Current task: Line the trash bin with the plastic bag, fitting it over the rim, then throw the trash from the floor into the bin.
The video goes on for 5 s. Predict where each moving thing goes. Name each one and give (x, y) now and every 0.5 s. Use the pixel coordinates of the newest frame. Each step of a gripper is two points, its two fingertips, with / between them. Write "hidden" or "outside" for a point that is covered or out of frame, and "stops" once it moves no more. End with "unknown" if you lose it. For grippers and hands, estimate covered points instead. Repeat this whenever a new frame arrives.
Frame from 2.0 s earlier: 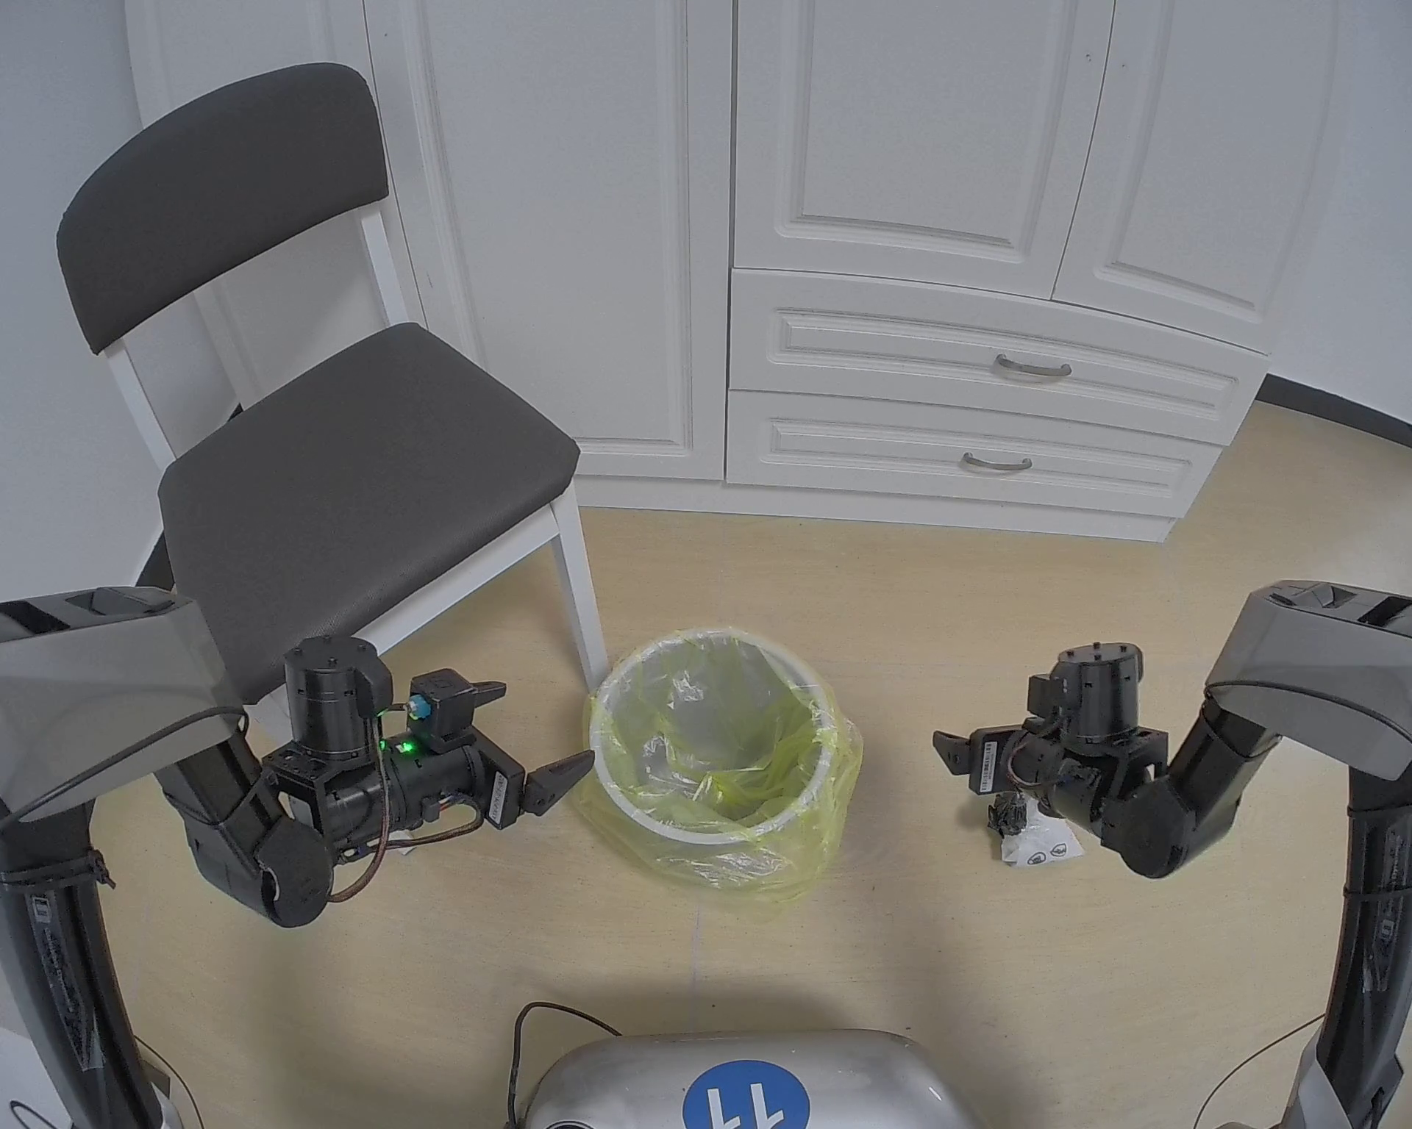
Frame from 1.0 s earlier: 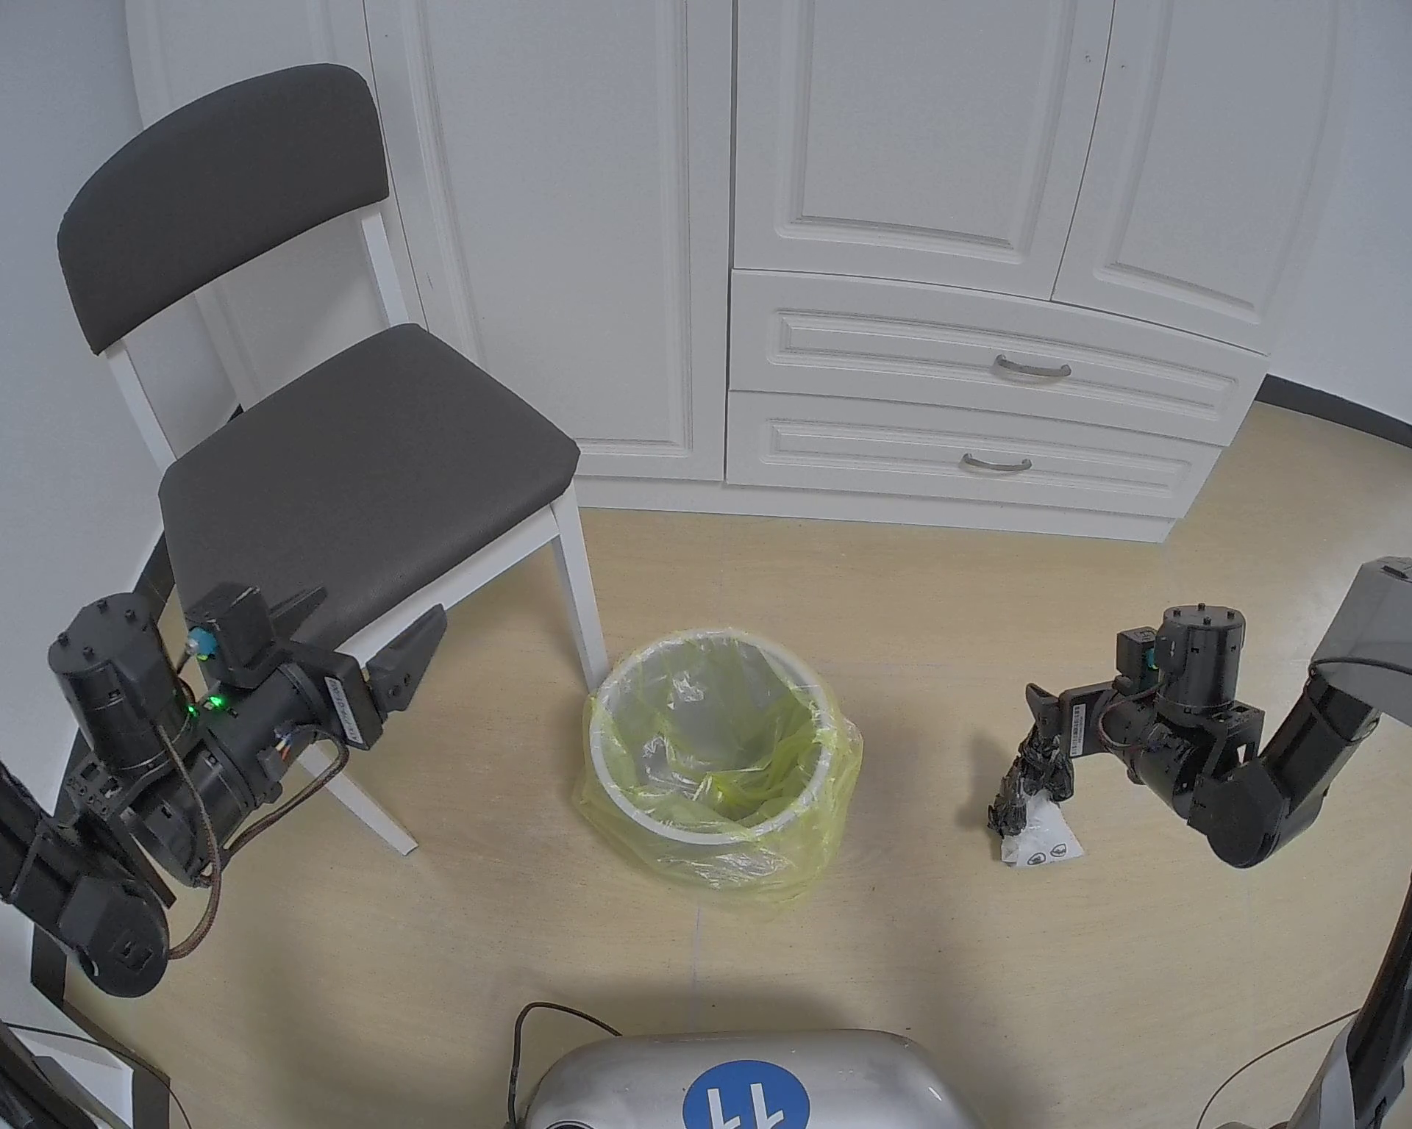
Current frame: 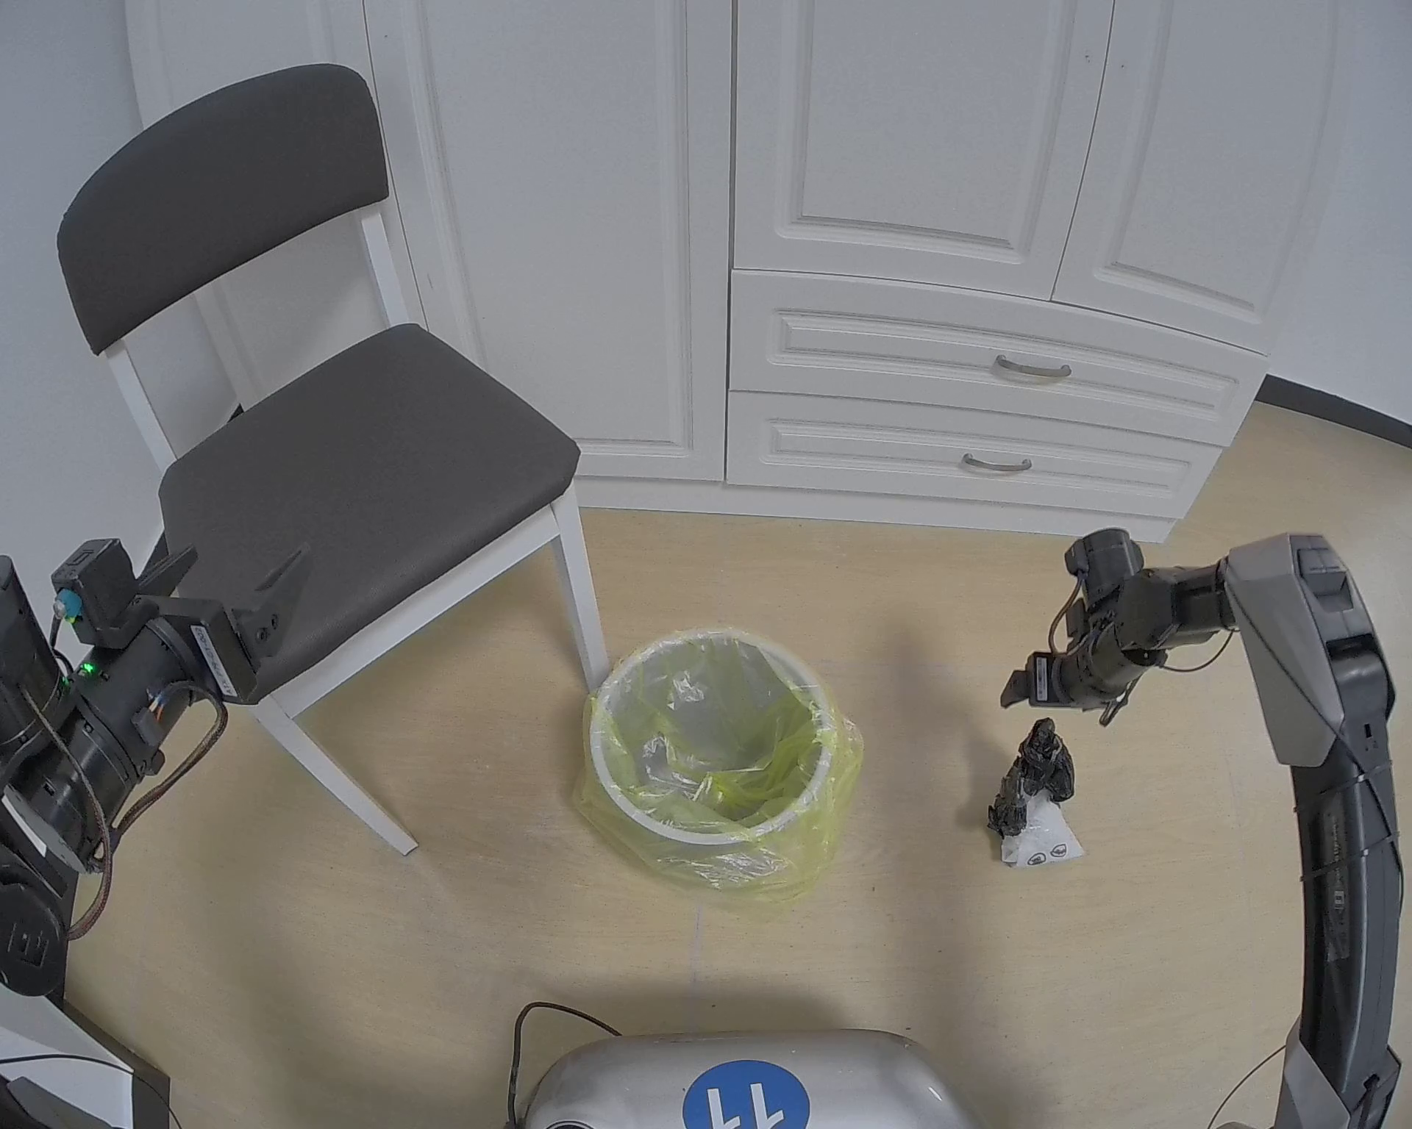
crumpled black and white plastic trash: (1035, 796) (1035, 796) (1035, 796) (1037, 798) (1044, 798) (1070, 785) (1083, 732) (1061, 637) (1057, 527) (1046, 447) (942, 448)
robot's left gripper: (191, 553)/(300, 551) (162, 533)/(269, 524) (161, 531)/(268, 522) (159, 530)/(266, 520) (154, 522)/(262, 512) (157, 523)/(265, 515) (135, 501)/(244, 497) (106, 459)/(219, 459) (73, 428)/(185, 430) (23, 408)/(141, 417) outside/(82, 425)
robot's right gripper: (1009, 704)/(1084, 707) (995, 780)/(1064, 781) (1003, 780)/(1070, 782) (1006, 788)/(1073, 789) (1034, 791)/(1045, 791) (1065, 786)/(1070, 786) (1070, 728)/(1076, 727) (1047, 639)/(1053, 638) (1039, 523)/(1046, 522) (1044, 436)/(1052, 435) (921, 458)/(930, 457)

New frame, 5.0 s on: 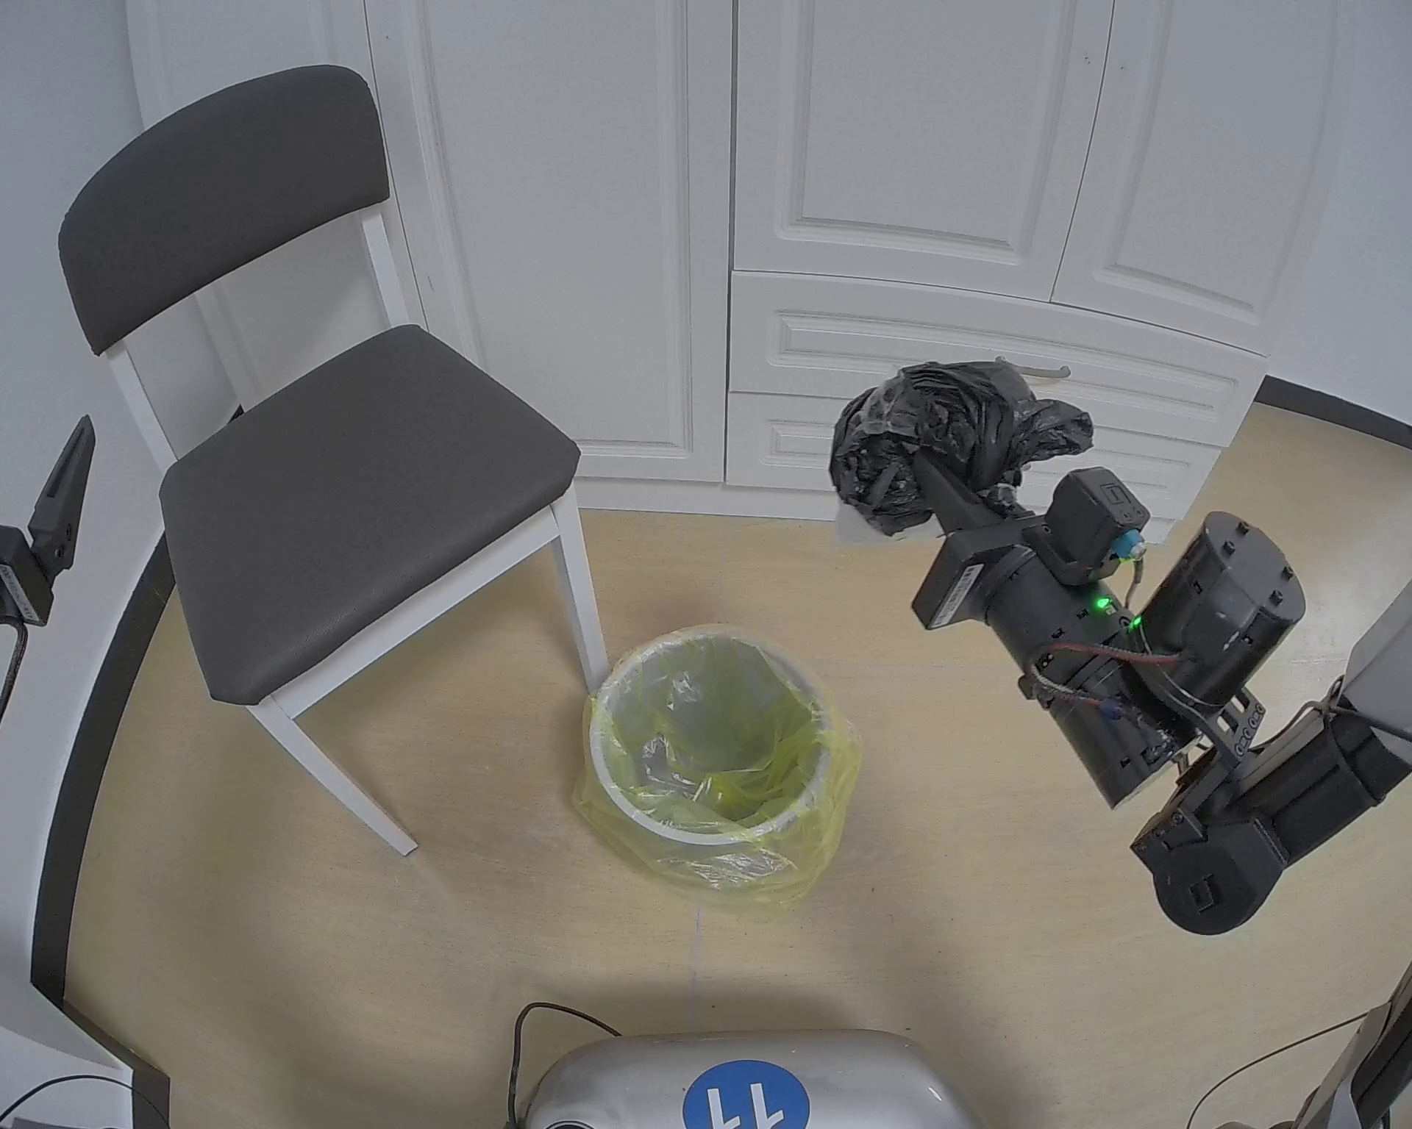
crumpled black and white plastic trash: (942, 448) (836, 474) (780, 554) (742, 632) (729, 689) (716, 713) (712, 726) (709, 738) stops
robot's left gripper: outside/(82, 425) (13, 435)/(128, 444) (30, 436)/(147, 442) (35, 437)/(151, 445) (37, 439)/(154, 449) (37, 439)/(155, 449) (45, 443)/(164, 457) (61, 448)/(183, 470) (69, 451)/(193, 475) stops
robot's right gripper: (921, 458)/(930, 457) (819, 481)/(828, 482) (743, 558)/(749, 562) (751, 606)/(757, 610) (737, 670)/(743, 675) (713, 682)/(719, 686) (716, 690)/(722, 693) (711, 724)/(717, 726) (714, 724)/(720, 725) (689, 731)/(746, 745) (671, 712)/(755, 735)

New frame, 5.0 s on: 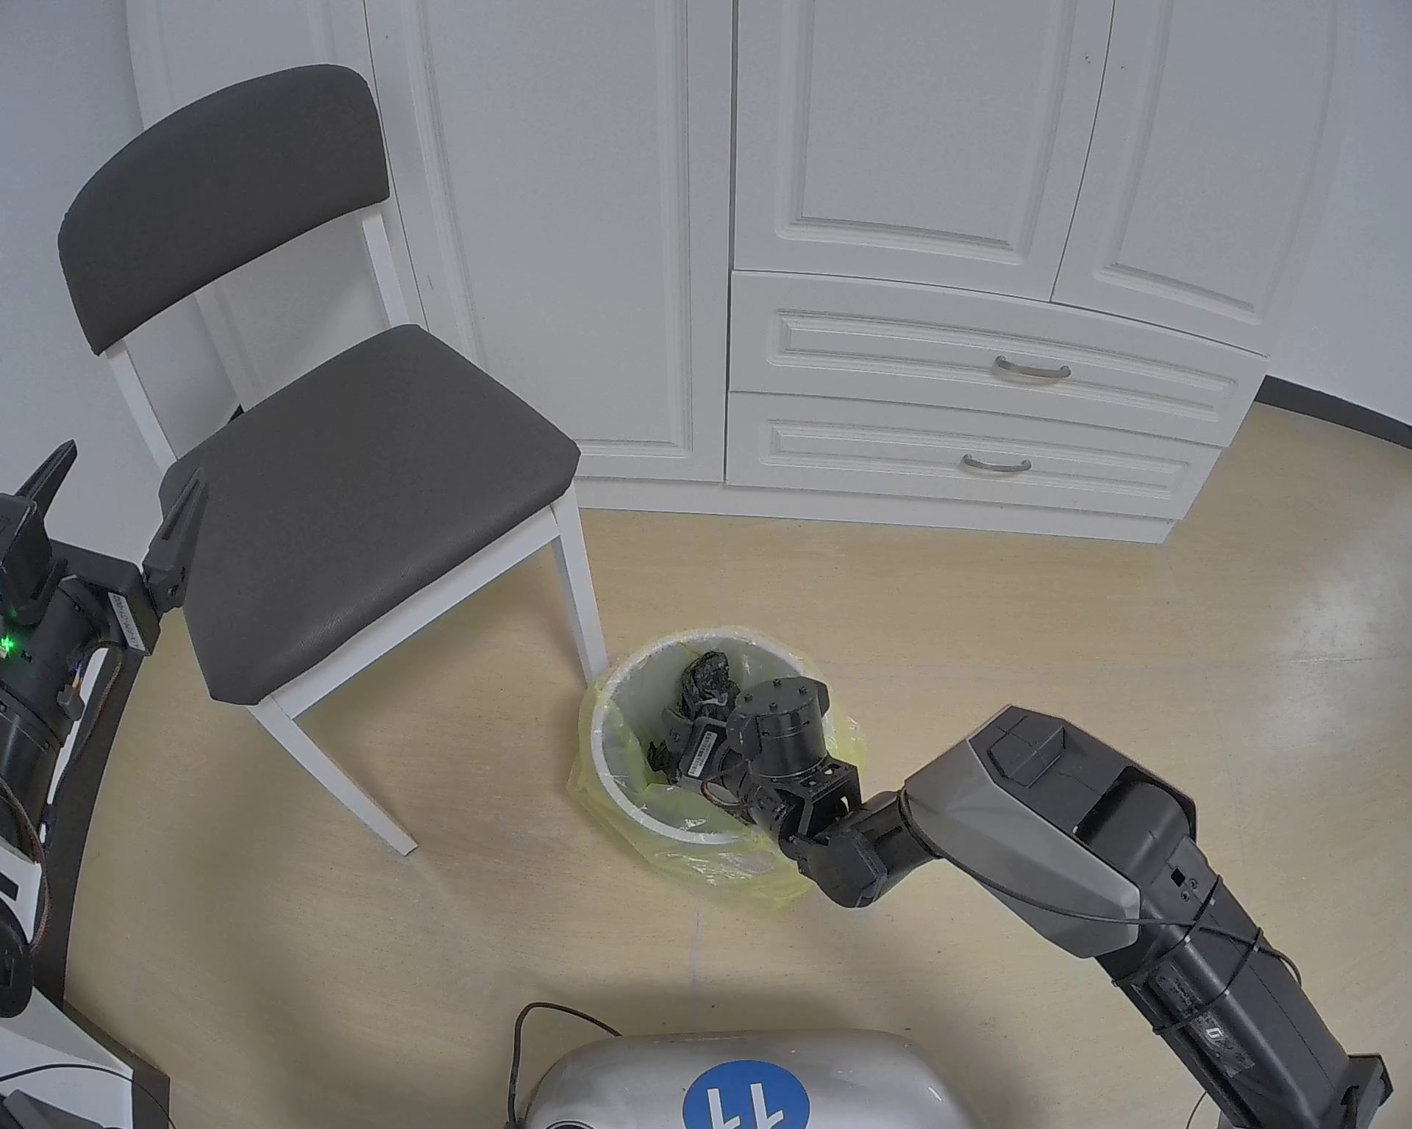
robot's left gripper: (71, 452)/(195, 477) (73, 456)/(197, 482) (74, 461)/(199, 488) (142, 496)/(276, 546) (195, 524)/(330, 578) (234, 603)/(357, 625) (170, 659)/(277, 657) (107, 683)/(208, 683) (49, 737)/(139, 755) outside/(14, 766) outside
robot's right gripper: (671, 712)/(755, 735) (691, 667)/(782, 689) (772, 590)/(862, 620) (869, 624)/(963, 643) (941, 614)/(1034, 619) (997, 699)/(1093, 683) (1077, 741)/(1174, 729) (1212, 662)/(1300, 677) (1371, 666)/outside outside outside

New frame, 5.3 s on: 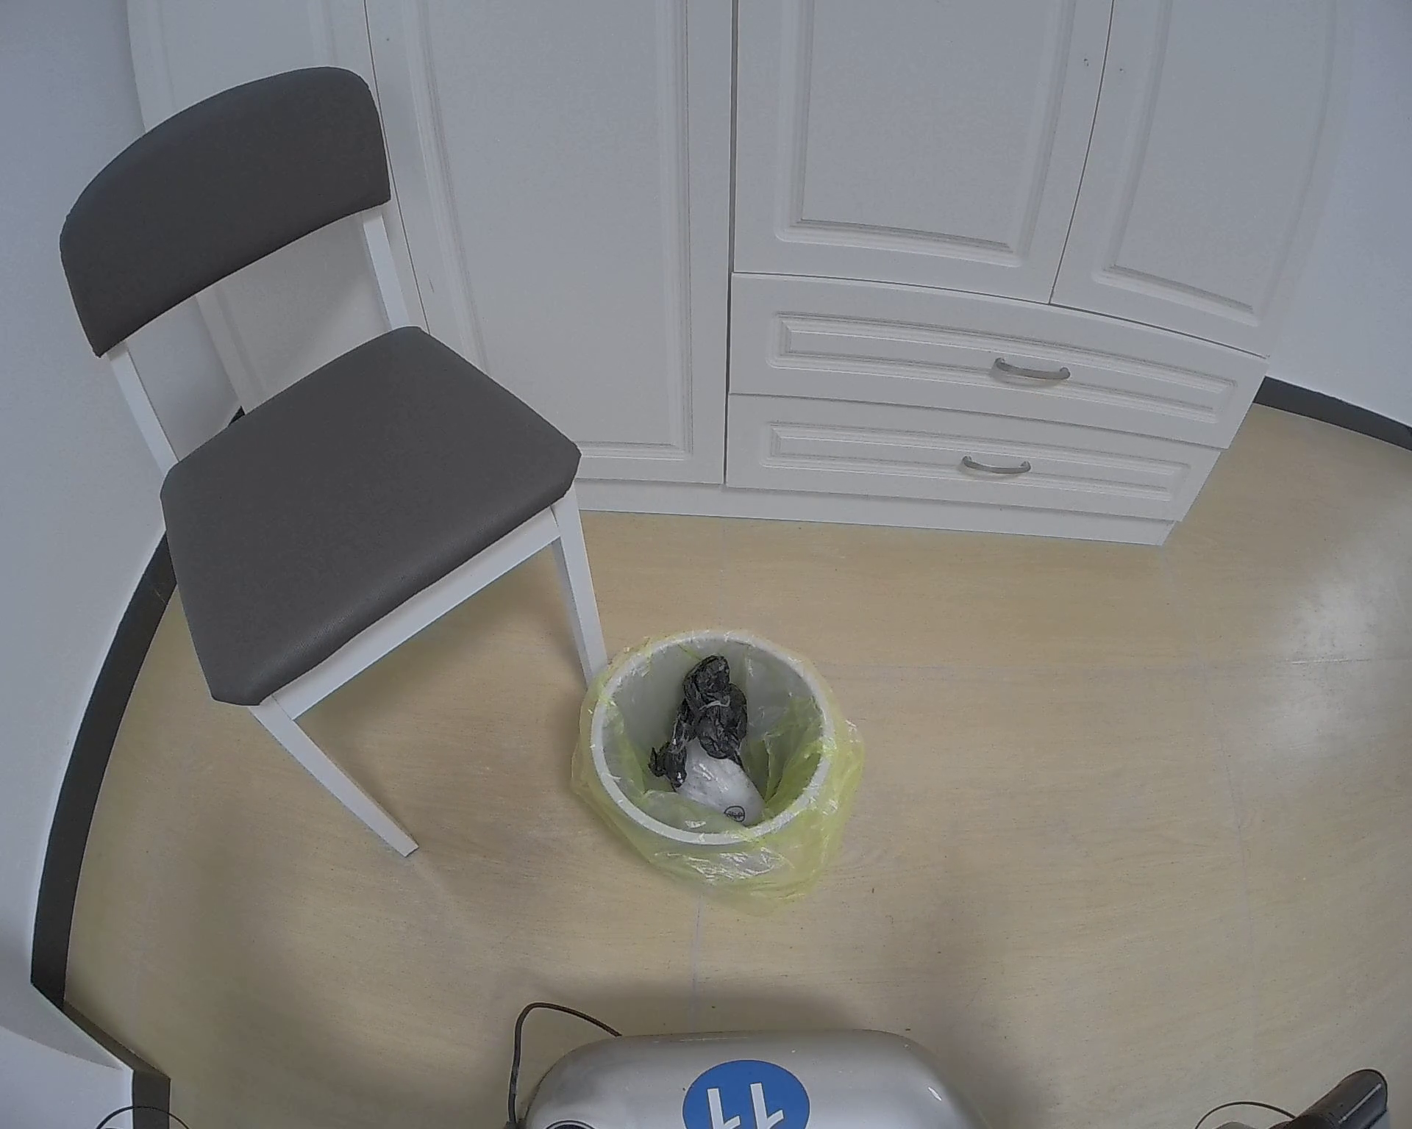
robot's left gripper: outside outside outside outside/(58, 914) (42, 935)/(133, 972) (65, 947)/(167, 1001) stops
robot's right gripper: outside outside outside outside outside (1406, 869)/outside (1339, 935)/outside (1322, 953)/(1409, 884) (1330, 945)/(1403, 897) (1314, 962)/(1390, 909) (1317, 958)/(1391, 909)

